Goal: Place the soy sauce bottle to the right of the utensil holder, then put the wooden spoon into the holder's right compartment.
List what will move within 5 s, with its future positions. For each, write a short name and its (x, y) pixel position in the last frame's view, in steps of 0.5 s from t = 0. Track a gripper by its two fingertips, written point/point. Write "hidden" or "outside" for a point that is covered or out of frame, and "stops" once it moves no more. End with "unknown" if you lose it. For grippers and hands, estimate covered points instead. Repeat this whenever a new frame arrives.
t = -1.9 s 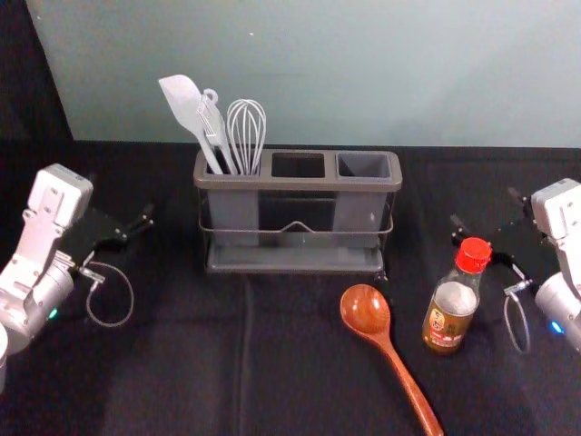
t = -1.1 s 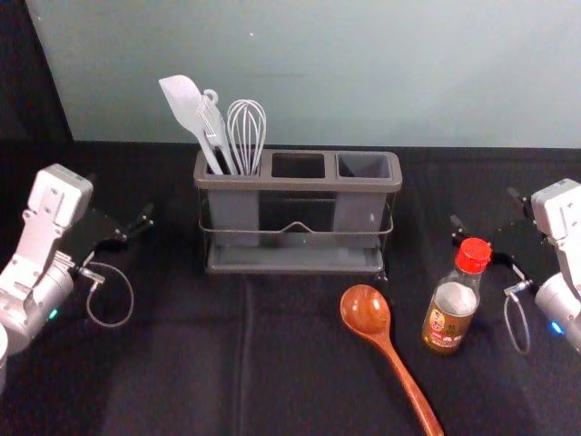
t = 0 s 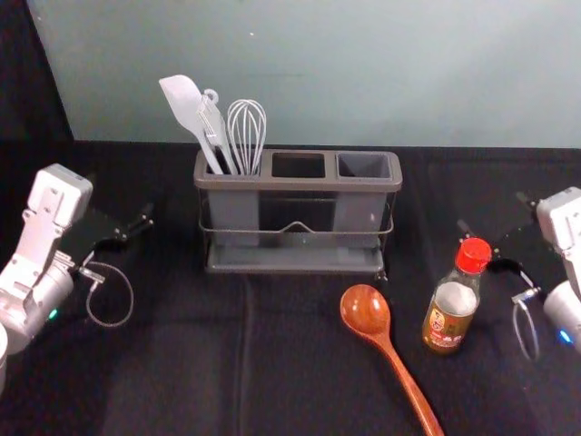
soy sauce bottle with red cap: (455, 299) (455, 299) (455, 299) (455, 299) (455, 299) (456, 298) (456, 297) (445, 263) (434, 238) (421, 219) (420, 217)
robot's right gripper: (462, 227)/(516, 199) (501, 246)/(560, 216) (495, 298)/(544, 258) (451, 294)/(496, 254) (434, 270)/(484, 237) (446, 257)/(479, 238) (448, 255)/(468, 243) (438, 225)/(458, 213) (423, 190)/(443, 180) (415, 179)/(434, 171) (414, 172)/(441, 161)

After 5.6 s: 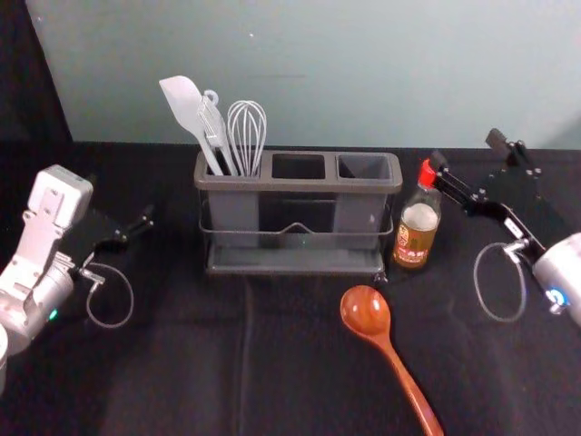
robot's right gripper: (433, 159)/(489, 137) (422, 212)/(478, 177) (377, 319)/(423, 275) (368, 339)/(411, 294) (367, 341)/(411, 296) (372, 351)/(420, 315) (348, 336)/(399, 307) (338, 328)/(388, 300) (338, 323)/(388, 297) (334, 324)/(383, 299) (336, 320)/(378, 299)

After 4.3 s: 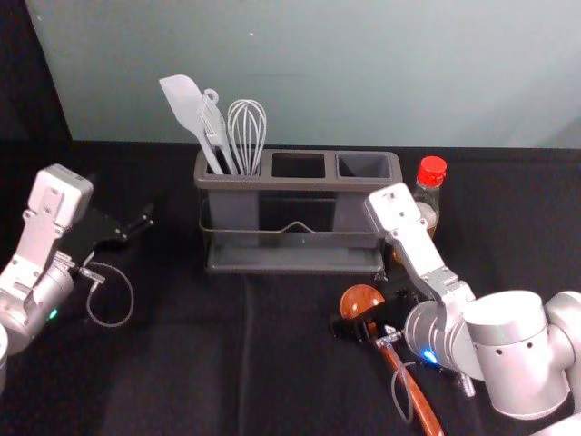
wooden spoon: (390, 354) (389, 353) (403, 358) (417, 363) (428, 346) (434, 297) (446, 270) (449, 266) (424, 223) (356, 140) (343, 73)
robot's right gripper: (335, 324)/(385, 298) (332, 322)/(381, 297) (337, 322)/(378, 301) (342, 328)/(381, 297) (361, 348)/(392, 302) (371, 267)/(414, 223) (405, 222)/(461, 186) (403, 223)/(459, 187) (374, 182)/(427, 142) (305, 98)/(355, 60) (297, 30)/outside

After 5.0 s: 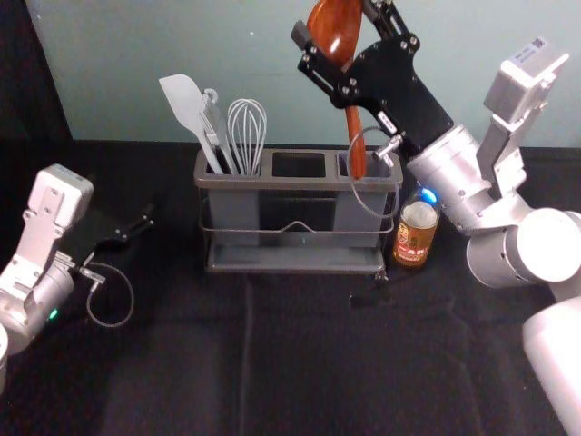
wooden spoon: (343, 73) (355, 87) (367, 101) (364, 119) (358, 138) (352, 158) stops
robot's right gripper: (297, 30)/outside (327, 15)/outside (337, 42)/(390, 20) (335, 62)/(395, 39) (336, 53)/(400, 30) (338, 52)/(402, 29) (421, 36)/(491, 16) (474, 96)/(543, 78) (466, 176)/(525, 153) (464, 185)/(521, 162) (463, 183)/(521, 160)

